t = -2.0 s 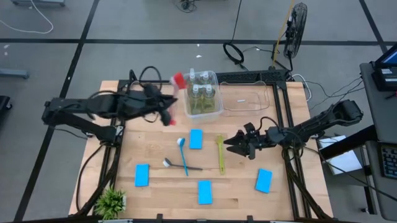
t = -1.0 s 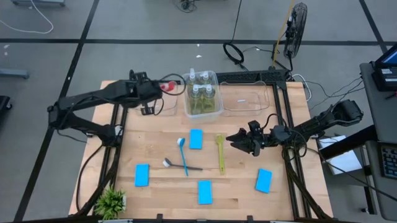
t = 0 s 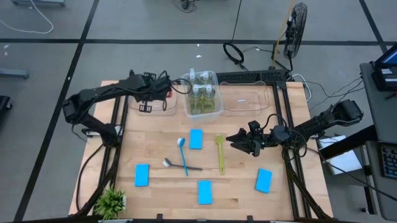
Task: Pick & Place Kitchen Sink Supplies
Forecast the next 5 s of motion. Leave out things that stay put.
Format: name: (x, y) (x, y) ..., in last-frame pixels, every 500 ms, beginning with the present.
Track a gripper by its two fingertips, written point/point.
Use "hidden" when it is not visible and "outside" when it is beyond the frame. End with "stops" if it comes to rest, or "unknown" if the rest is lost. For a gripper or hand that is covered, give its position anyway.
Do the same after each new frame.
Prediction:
robot's left gripper: (148, 92)/(148, 93) (148, 94)/(148, 95) (149, 95)/(149, 97) (150, 96)/(150, 100) (143, 91)/(144, 95) (165, 121)/(168, 123) (176, 138)/(179, 139) (181, 147)/(184, 148) (180, 152)/(183, 153) (178, 151)/(184, 152) (177, 153)/(187, 155)
robot's right gripper: (230, 144)/(226, 139) (230, 144)/(226, 139) (230, 144)/(226, 139) (230, 144)/(226, 139) (230, 144)/(226, 139) (230, 144)/(226, 140) (232, 151)/(227, 145) (233, 153)/(227, 148) stops

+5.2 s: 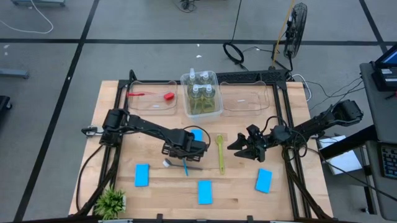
blue dish brush: (183, 155) (183, 155) (183, 154) (181, 149) (165, 136) (149, 130) (150, 115) (146, 103) (147, 101) (147, 99) (148, 98)
robot's left gripper: (177, 156)/(185, 158) (180, 154)/(183, 155) (181, 154)/(182, 154) (179, 149)/(179, 149) (163, 135)/(163, 135) (147, 132)/(147, 132) (149, 115)/(149, 115) (146, 97)/(146, 98) (146, 90)/(146, 91) (149, 86)/(149, 87) (148, 96)/(148, 96)

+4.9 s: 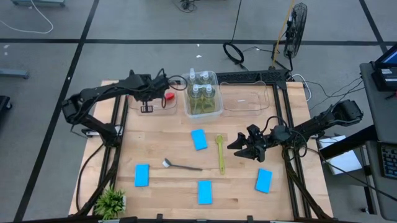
blue dish brush: (148, 97) (150, 101) (152, 103) (157, 104) stops
robot's left gripper: (147, 94)/(147, 94) (153, 101)/(153, 101) (155, 105)/(155, 105) (157, 103)/(157, 106) (157, 93)/(159, 96) (162, 113)/(164, 115) (166, 127)/(168, 129) (159, 126)/(160, 129) (155, 124)/(156, 127) stops
robot's right gripper: (233, 154)/(227, 148) (232, 150)/(226, 145) (232, 150)/(226, 145) (232, 150)/(226, 145) (232, 150)/(226, 145) (229, 154)/(225, 147) (224, 161)/(226, 153) (221, 156)/(226, 151) (219, 157)/(227, 152) (215, 160)/(224, 157) (217, 151)/(227, 148)

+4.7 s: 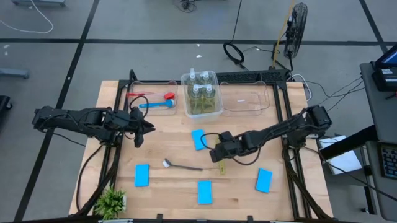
lime green dish brush: (221, 153) (221, 153) (221, 153) (221, 152) (213, 148) (201, 144) (197, 141) stops
robot's left gripper: (155, 127)/(156, 129) (155, 126)/(156, 129) (155, 126)/(156, 129) (155, 126)/(156, 129) (156, 127)/(156, 130) (166, 131)/(166, 134) (184, 136)/(184, 138) (195, 138)/(195, 140) (197, 141)/(197, 143) (189, 133)/(189, 135) (192, 133)/(192, 136)
robot's right gripper: (215, 156)/(224, 153) (215, 152)/(225, 149) (220, 151)/(225, 150) (221, 152)/(222, 151) (210, 149)/(211, 149) (195, 142)/(196, 141) (193, 139)/(194, 139) stops

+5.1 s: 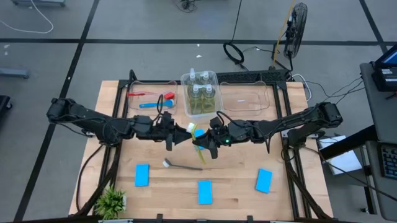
lime green dish brush: (196, 142) (195, 141) (196, 141) (196, 141) (196, 140) (196, 139) (195, 138) (191, 134) (176, 126) (162, 118) (145, 102)
robot's left gripper: (193, 133)/(193, 137) (191, 141)/(191, 146) (192, 135)/(193, 140) (193, 131)/(193, 136) (198, 131)/(198, 136) (198, 132)/(198, 133) (198, 131)/(198, 132) (193, 127)/(193, 128) (178, 120)/(179, 121) (164, 114)/(165, 115) (150, 97)/(151, 98)
robot's right gripper: (192, 141)/(193, 140) (192, 140)/(193, 139) (192, 141)/(193, 140) (192, 140)/(192, 139) (192, 139)/(193, 138) (192, 139)/(193, 138) (192, 141)/(193, 139) (194, 148)/(195, 143) (194, 151)/(195, 145) (195, 153)/(195, 147) (197, 157)/(196, 151)

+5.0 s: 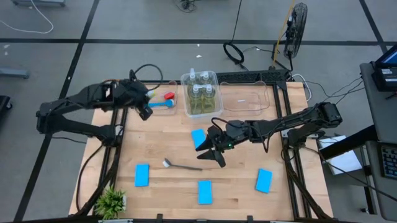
lime green dish brush: (145, 102) (142, 93) (148, 95) (150, 99) (153, 104) (155, 107) stops
robot's left gripper: (150, 97)/(151, 98) (150, 91)/(151, 93) (152, 90)/(152, 92) (155, 94)/(155, 96) (151, 93)/(151, 94) (148, 103)/(150, 106) (152, 117)/(156, 122) (150, 122)/(152, 126) stops
robot's right gripper: (197, 157)/(196, 151) (197, 158)/(196, 151) (197, 158)/(196, 151) (197, 158)/(196, 151) (197, 158)/(196, 151) (197, 158)/(196, 151) (197, 158)/(196, 151) (200, 156)/(199, 149) (189, 164)/(188, 156) (187, 168)/(187, 161) (191, 172)/(191, 165)

